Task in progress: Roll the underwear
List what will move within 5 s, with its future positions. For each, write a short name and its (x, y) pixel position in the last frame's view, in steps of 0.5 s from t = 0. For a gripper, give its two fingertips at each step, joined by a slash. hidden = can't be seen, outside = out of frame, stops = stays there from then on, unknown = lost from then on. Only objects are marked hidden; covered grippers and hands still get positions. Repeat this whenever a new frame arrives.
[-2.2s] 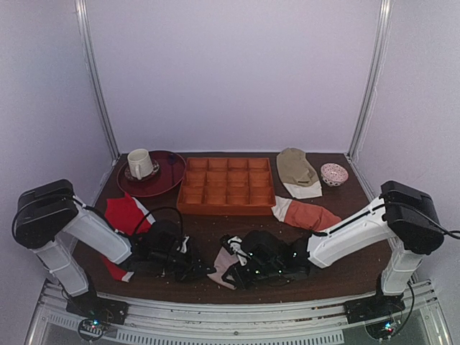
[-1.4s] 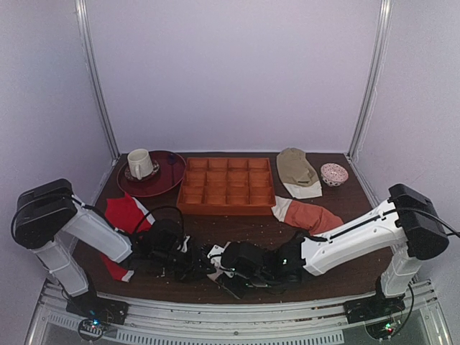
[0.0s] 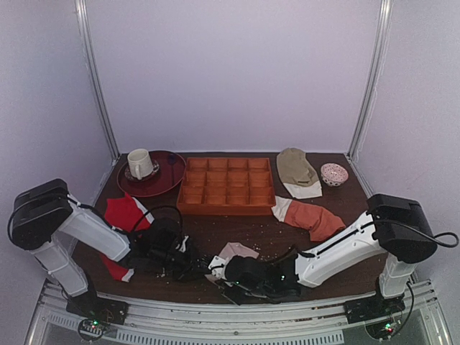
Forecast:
pale pink underwear: (231, 265) (220, 267) (219, 271) (216, 272) (214, 272) stops
left gripper: (214, 271)/(213, 268) (198, 270)/(202, 261) (185, 266)/(193, 255) (180, 263)/(189, 252) (178, 262)/(186, 251) (173, 266)/(182, 256) (181, 278)/(190, 269) (191, 283)/(199, 275) (197, 281)/(203, 273) (202, 279)/(204, 274) (202, 280)/(204, 276)
right gripper: (217, 287)/(218, 282) (210, 286)/(213, 280) (212, 288)/(216, 280) (211, 288)/(214, 280) (209, 287)/(211, 280) stops

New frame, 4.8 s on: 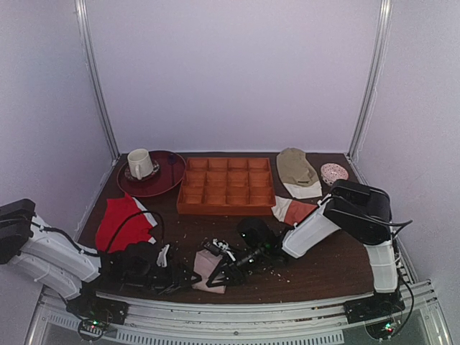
left gripper: (200, 281)/(201, 277) (203, 281)/(205, 277) (203, 283)/(204, 280) (203, 283)/(204, 280) (203, 283)/(204, 280) (203, 283)/(204, 280) (203, 283)/(204, 280) (200, 282)/(202, 278) (192, 277)/(197, 270) (191, 264)/(197, 254) (209, 260)/(213, 254)
right gripper: (206, 286)/(208, 280) (207, 287)/(210, 281) (209, 288)/(212, 282) (213, 283)/(216, 278) (211, 289)/(215, 284) (216, 294)/(217, 286) stops

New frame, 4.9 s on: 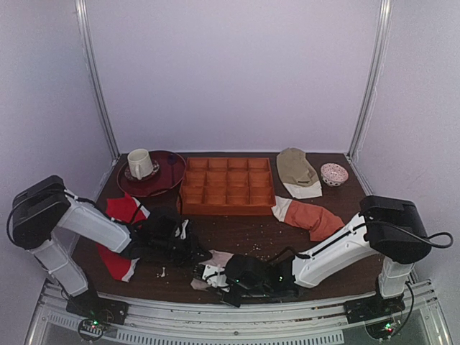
left gripper: (208, 260)/(213, 254) (213, 259)/(215, 257) (213, 259)/(215, 257) (210, 261)/(212, 258) (204, 261)/(208, 256) (183, 259)/(191, 250) (175, 273)/(184, 263) (181, 281)/(190, 272) (190, 282)/(197, 276) (198, 280)/(200, 277) (201, 280)/(202, 277)
right gripper: (216, 295)/(218, 287) (207, 288)/(211, 280) (206, 286)/(208, 282) stops

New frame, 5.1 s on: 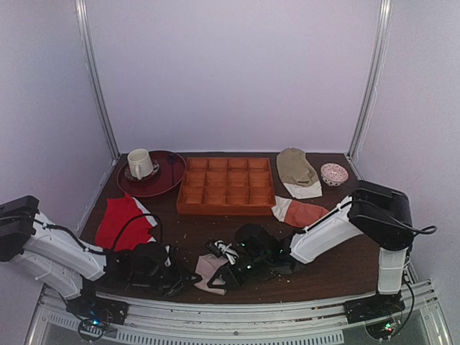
pale pink underwear: (213, 274) (213, 274) (213, 274) (213, 274) (213, 274) (214, 275) (215, 275) (219, 273) (221, 273) stops
left gripper: (201, 280)/(202, 277) (201, 280)/(202, 277) (201, 280)/(202, 277) (201, 280)/(202, 277) (201, 280)/(202, 277) (188, 274)/(193, 267) (177, 269)/(185, 258) (176, 268)/(185, 257) (182, 268)/(190, 258) (195, 269)/(200, 261) (208, 270)/(210, 265)
right gripper: (207, 286)/(208, 282) (213, 282)/(215, 279) (202, 287)/(206, 283) (205, 291)/(208, 285) (211, 293)/(213, 287) (209, 289)/(212, 284) (207, 284)/(210, 280) (211, 281)/(212, 277) stops

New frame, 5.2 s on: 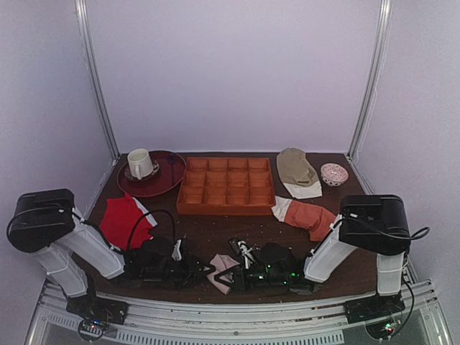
left gripper: (214, 271)/(215, 267) (216, 271)/(216, 268) (216, 272)/(217, 269) (216, 272)/(217, 269) (210, 270)/(213, 264) (203, 268)/(208, 260) (199, 267)/(204, 257) (199, 270)/(205, 261) (205, 275)/(210, 265) (215, 271)/(220, 263) (216, 270)/(221, 262)
right gripper: (214, 279)/(215, 276) (215, 279)/(216, 276) (215, 281)/(216, 277) (218, 287)/(219, 282) (219, 285)/(221, 281) (220, 283)/(222, 280) (223, 281)/(225, 278) (225, 278)/(227, 276) (227, 278)/(228, 275) (223, 278)/(224, 275) (221, 278)/(222, 275)

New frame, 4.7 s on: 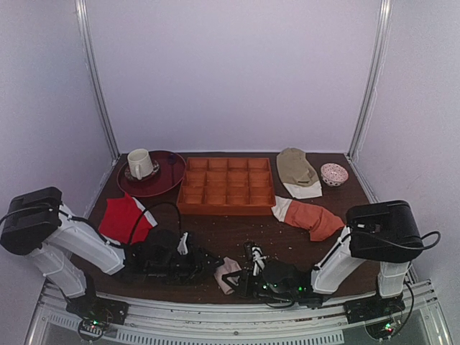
pale pink underwear: (229, 275) (227, 275) (228, 275) (229, 275) (229, 275) (230, 276) (231, 277) (231, 277) (230, 277) (227, 277) (218, 271)
left gripper: (218, 270)/(224, 262) (214, 271)/(219, 262) (219, 272)/(221, 267) (222, 272)/(225, 267) (223, 274)/(224, 270) (225, 275)/(225, 272) (225, 275)/(226, 272) (225, 275)/(226, 272) (222, 274)/(224, 270) (213, 273)/(216, 265) (188, 263)/(195, 253)
right gripper: (221, 278)/(222, 275) (221, 278)/(221, 275) (221, 278)/(221, 275) (221, 278)/(221, 275) (221, 280)/(222, 277) (222, 283)/(224, 280) (225, 287)/(227, 283) (226, 288)/(228, 285) (225, 288)/(227, 285) (221, 288)/(224, 284) (215, 281)/(219, 276)

